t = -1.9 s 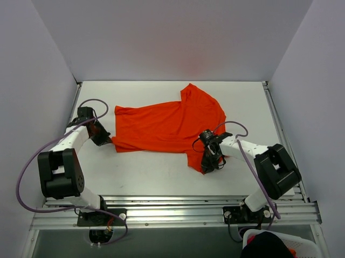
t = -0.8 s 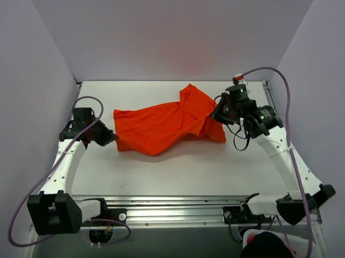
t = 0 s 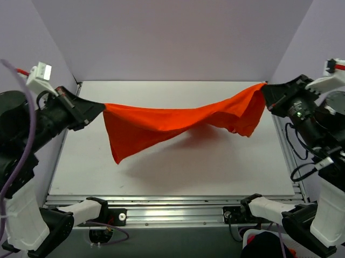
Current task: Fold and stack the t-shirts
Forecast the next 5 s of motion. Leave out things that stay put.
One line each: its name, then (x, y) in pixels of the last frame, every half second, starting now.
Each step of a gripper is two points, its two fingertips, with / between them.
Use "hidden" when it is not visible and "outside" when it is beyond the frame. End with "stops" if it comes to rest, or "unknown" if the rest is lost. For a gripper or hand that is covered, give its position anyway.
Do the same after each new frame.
orange-red t-shirt: (179, 120) (187, 147) (178, 162) (180, 147) stops
robot's left gripper: (105, 103)/(105, 103) (93, 84)/(93, 84) (114, 111)/(114, 111) (111, 101)/(119, 90) (89, 86)/(98, 72) (117, 149)/(134, 140) (120, 173)/(136, 164) (126, 173)/(141, 164) (130, 170)/(144, 161) (131, 165)/(145, 157) (136, 161)/(149, 153)
robot's right gripper: (261, 84)/(263, 85) (279, 57)/(281, 58) (215, 100)/(216, 100) (203, 80)/(219, 86) (223, 70)/(243, 79) (212, 141)/(234, 148) (217, 192)/(239, 198) (206, 196)/(226, 203) (207, 173)/(221, 181) (222, 169)/(237, 183) (226, 160)/(238, 175)

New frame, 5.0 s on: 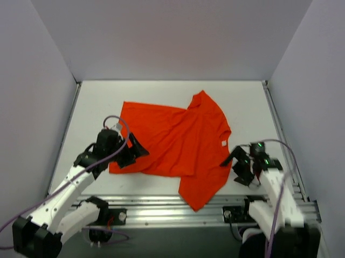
orange-red t-shirt: (180, 147) (180, 147) (180, 147) (180, 147) (180, 146) (181, 147) (185, 146) (186, 145) (187, 144) (189, 143) (191, 140)
robot's left gripper: (136, 161)/(149, 153) (142, 158)/(154, 151) (145, 156)/(157, 147) (154, 156)/(166, 148) (155, 158)/(168, 149) (166, 166)/(175, 161) (183, 165)/(190, 162) (181, 163)/(189, 160) (180, 161)/(191, 157) (182, 158)/(188, 155) (185, 149)/(185, 144)
robot's right gripper: (221, 166)/(235, 180) (205, 201)/(225, 205) (203, 210)/(223, 210) (212, 212)/(233, 209) (214, 209)/(235, 206) (213, 212)/(233, 204) (213, 207)/(234, 201) (212, 206)/(233, 200) (212, 204)/(233, 200) stops

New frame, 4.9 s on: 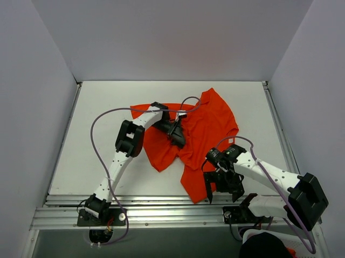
robot's left gripper: (185, 149)/(186, 144) (188, 145)/(184, 148) (188, 143)/(182, 151) (189, 140)/(183, 151) stops
robot's right gripper: (210, 202)/(233, 201) (210, 202)/(233, 201) (209, 202)/(232, 201) (209, 203)/(232, 202) (211, 203)/(232, 204) (211, 204)/(233, 203) (212, 205)/(234, 204) (214, 208)/(235, 206) (213, 204)/(235, 201) (192, 162)/(214, 159) (197, 150)/(219, 148)

